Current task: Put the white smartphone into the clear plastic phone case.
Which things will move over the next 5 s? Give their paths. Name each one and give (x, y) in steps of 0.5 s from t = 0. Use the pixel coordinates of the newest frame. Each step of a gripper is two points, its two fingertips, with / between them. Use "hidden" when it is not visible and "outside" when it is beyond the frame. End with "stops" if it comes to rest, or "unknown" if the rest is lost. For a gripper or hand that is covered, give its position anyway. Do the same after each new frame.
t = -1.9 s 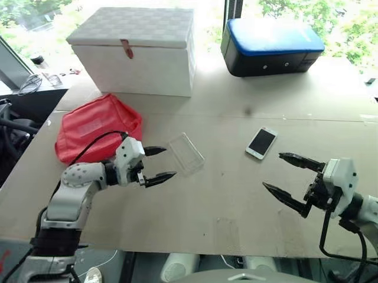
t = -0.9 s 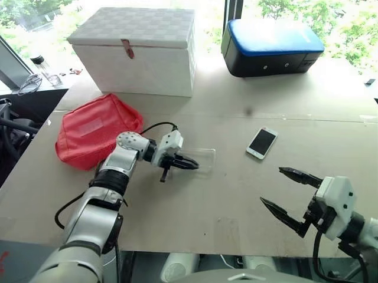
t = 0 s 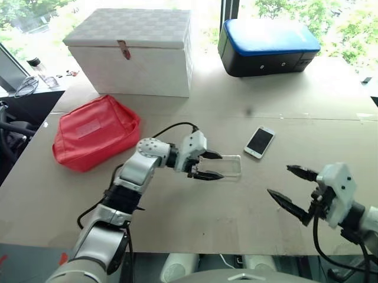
clear plastic phone case: (220, 166) (220, 166) (220, 166) (217, 166) (214, 167) (211, 167) (210, 168) (211, 168) (213, 167) stops
white smartphone: (260, 142) (260, 142) (260, 142) (258, 142) (254, 142) (251, 143) (248, 142) (230, 144) (223, 152) (227, 163) (227, 166)
left gripper: (223, 157)/(224, 177) (198, 143)/(203, 168) (182, 130)/(193, 156) (184, 133)/(195, 158) (187, 135)/(198, 160) (189, 135)/(200, 160) (189, 135)/(201, 160) (185, 134)/(198, 159) (176, 138)/(190, 162) (170, 141)/(186, 165) (165, 148)/(180, 174)
right gripper: (286, 167)/(267, 189) (271, 141)/(256, 155) (253, 133)/(242, 139) (260, 138)/(245, 138) (263, 142)/(245, 137) (261, 143)/(240, 137) (256, 141)/(237, 140) (235, 135)/(223, 148) (223, 139)/(219, 162) (224, 151)/(224, 174) (225, 154)/(224, 176)

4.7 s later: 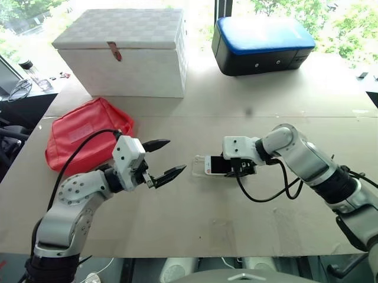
left gripper: (171, 140)/(187, 165) (162, 154)/(175, 180) (159, 157)/(171, 184) (156, 161)/(166, 187) (154, 163)/(164, 190) (155, 163)/(165, 190) (157, 163)/(166, 190) (159, 162)/(168, 189) (164, 158)/(174, 185) (176, 159)/(183, 175) (188, 164)/(189, 166)
right gripper: (224, 153)/(224, 176) (225, 154)/(224, 176) (224, 154)/(224, 176) (224, 154)/(223, 176) (223, 154)/(222, 176) (223, 153)/(222, 177) (223, 152)/(221, 178) (216, 156)/(214, 172) (210, 158)/(210, 161) (230, 151)/(230, 154) (250, 158)/(250, 160)

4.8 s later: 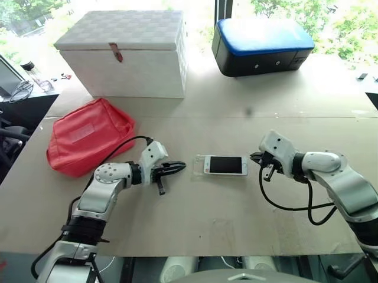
white smartphone: (226, 165) (227, 165) (221, 163) (215, 163) (215, 163) (215, 164) (214, 165) (214, 166) (215, 167) (218, 168) (221, 169)
left gripper: (185, 164)/(186, 166) (192, 165)/(193, 167) (195, 166)/(196, 168) (192, 165)/(192, 167) (186, 161)/(187, 163) (203, 160)/(203, 162) (209, 162)/(209, 165) (211, 165)/(211, 167) (210, 165)/(210, 168) stops
right gripper: (250, 155)/(250, 157) (251, 163)/(251, 165) (243, 163)/(243, 165) (237, 163)/(237, 166) (244, 158)/(244, 160) (234, 153)/(234, 156) (229, 158)/(229, 160) (227, 164)/(227, 166) (224, 168)/(224, 171) (225, 170)/(225, 172) (230, 170)/(230, 173)

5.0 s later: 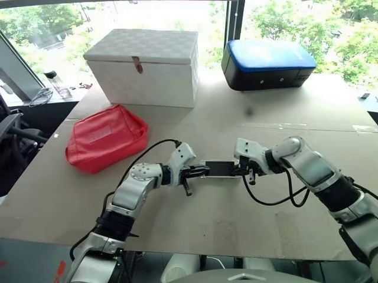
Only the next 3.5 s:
left gripper: (210, 168)/(210, 170) (215, 168)/(215, 170) (217, 168)/(217, 170) (220, 171)/(220, 173) (220, 172)/(220, 173) (218, 166)/(219, 168) (203, 152)/(210, 160) (175, 148)/(194, 163)
right gripper: (230, 170)/(230, 173) (236, 172)/(236, 174) (238, 173)/(238, 175) (238, 174)/(238, 176) (237, 174)/(237, 176) (231, 172)/(231, 175) (247, 160)/(239, 169) (291, 149)/(270, 168)

